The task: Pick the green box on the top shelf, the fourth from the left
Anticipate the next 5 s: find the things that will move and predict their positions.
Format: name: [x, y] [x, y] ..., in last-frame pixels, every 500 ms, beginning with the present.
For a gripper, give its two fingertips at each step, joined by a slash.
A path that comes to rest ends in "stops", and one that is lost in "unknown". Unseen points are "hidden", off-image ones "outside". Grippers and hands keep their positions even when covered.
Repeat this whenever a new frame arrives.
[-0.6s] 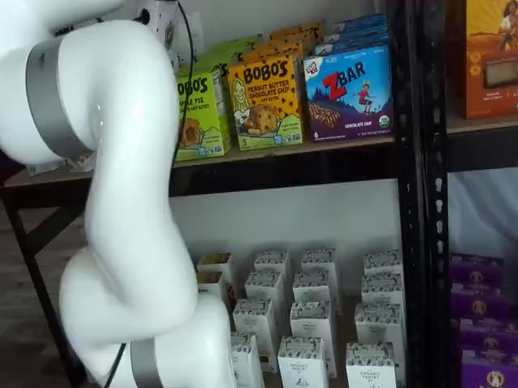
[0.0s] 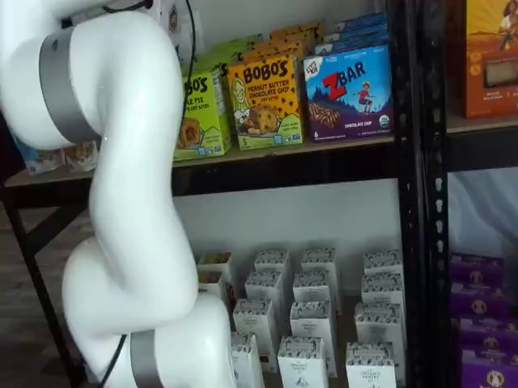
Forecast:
white gripper with black fingers: [160, 87]/[172, 84] [167, 84]/[178, 82] [174, 82]/[184, 79] [183, 83]/[192, 80] [192, 88]/[201, 85] [195, 94]/[203, 90] [196, 101]/[204, 97] [196, 106]/[204, 102] stops

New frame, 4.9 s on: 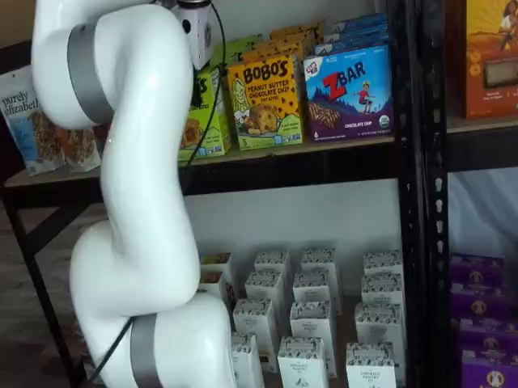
green Bobo's apple pie box: [194, 115] [194, 114] [194, 113] [194, 112] [192, 110] [189, 107] [185, 107] [178, 110] [169, 112] [169, 121] [175, 131]
white gripper with black fingers: [197, 106]/[202, 102] [196, 105]/[201, 101] [196, 104]/[201, 100] [195, 103]/[201, 99] [193, 100]/[199, 96] [191, 97]/[197, 93] [187, 96]/[193, 92] [180, 99]/[186, 94] [172, 99]/[179, 94] [171, 109]/[178, 103] [179, 121]/[185, 114]

